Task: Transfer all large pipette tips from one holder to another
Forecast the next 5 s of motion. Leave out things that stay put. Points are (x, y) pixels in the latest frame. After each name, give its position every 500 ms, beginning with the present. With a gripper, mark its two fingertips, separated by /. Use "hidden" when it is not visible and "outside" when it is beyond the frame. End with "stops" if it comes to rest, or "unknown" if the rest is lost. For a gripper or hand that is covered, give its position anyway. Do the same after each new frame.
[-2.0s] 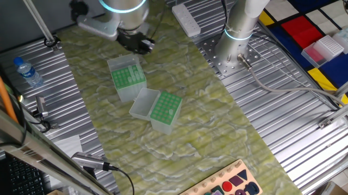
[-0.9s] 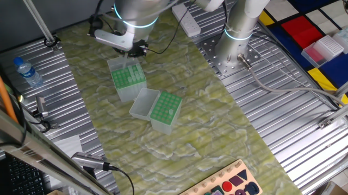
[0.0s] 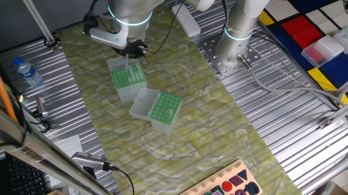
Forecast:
clear large pipette tip: (127, 63) (128, 62) (129, 62) (129, 64) (129, 67) (129, 69) (129, 72) (128, 74) stops
gripper: (128, 57)/(126, 56) (129, 57)/(127, 56) (130, 57)/(128, 56) (130, 58)/(128, 58) (131, 58)/(128, 58) (135, 58)/(125, 56) (135, 59)/(126, 56) (135, 60)/(126, 56) (135, 59)/(126, 56) (135, 60)/(126, 56) (147, 75)/(142, 73)

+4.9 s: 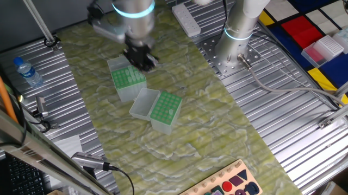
gripper: (147, 75)/(142, 73) (159, 91)/(159, 91) (169, 103)/(169, 103) (172, 109)/(169, 105) (172, 113)/(167, 106) (173, 114)/(167, 107) (173, 115)/(167, 107) (172, 112)/(169, 109) (171, 111)/(170, 109) (172, 107)/(170, 105) (173, 99)/(171, 97)

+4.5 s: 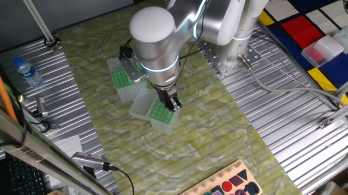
clear large pipette tip: (170, 114) (170, 109) (170, 105) (171, 101) (171, 98) (170, 94) (167, 87) (157, 72) (142, 61) (133, 59) (128, 63)
gripper: (171, 109)/(170, 107) (173, 103)/(171, 101) (172, 95)/(170, 93) (169, 91)/(168, 89) (168, 88)/(166, 86) (166, 83)/(164, 81) (164, 76)/(162, 75) (153, 62)/(151, 61) (141, 52)/(139, 51) (134, 50)/(132, 49) (129, 55)/(126, 54)

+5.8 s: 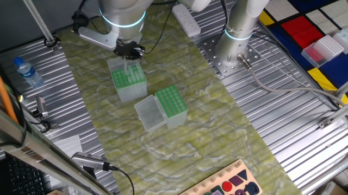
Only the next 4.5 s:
clear large pipette tip: (126, 66) (126, 66) (127, 66) (127, 67) (128, 67) (128, 68) (128, 69) (130, 73) stops
gripper: (127, 58)/(124, 57) (127, 58)/(125, 57) (128, 58)/(125, 57) (128, 58)/(125, 57) (129, 57)/(127, 56) (129, 60)/(126, 59) (129, 61)/(127, 60) (130, 62)/(126, 60) (132, 62)/(126, 60) (135, 72)/(135, 72)

